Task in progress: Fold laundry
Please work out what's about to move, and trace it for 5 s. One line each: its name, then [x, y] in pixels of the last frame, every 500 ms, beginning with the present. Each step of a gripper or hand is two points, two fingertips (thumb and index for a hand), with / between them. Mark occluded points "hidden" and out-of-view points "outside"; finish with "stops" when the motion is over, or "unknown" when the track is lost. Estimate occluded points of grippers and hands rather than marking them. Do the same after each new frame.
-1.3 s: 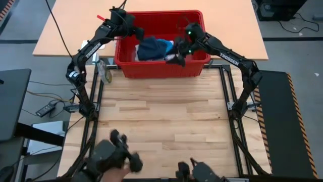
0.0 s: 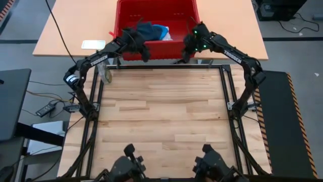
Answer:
robot's left gripper: [151, 49]/[151, 49] [154, 50]/[154, 50] [155, 82]/[155, 82] [142, 91]/[142, 91] [142, 94]/[142, 94] [137, 97]/[137, 97] [135, 101]/[135, 101] [135, 102]/[135, 102] [134, 107]/[134, 107] [131, 107]/[131, 107] [131, 105]/[131, 106]
robot's right gripper: [181, 51]/[181, 51] [176, 55]/[177, 55] [179, 71]/[179, 71] [189, 84]/[189, 84] [194, 90]/[194, 90] [201, 94]/[201, 94] [201, 97]/[201, 97] [202, 98]/[202, 98] [200, 99]/[200, 99] stops

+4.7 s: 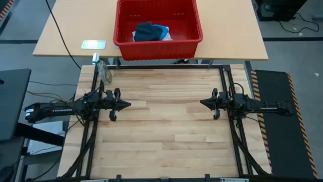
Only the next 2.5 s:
hand on the left: outside outside outside outside [11, 177]/[10, 170] [17, 180]/[15, 174]

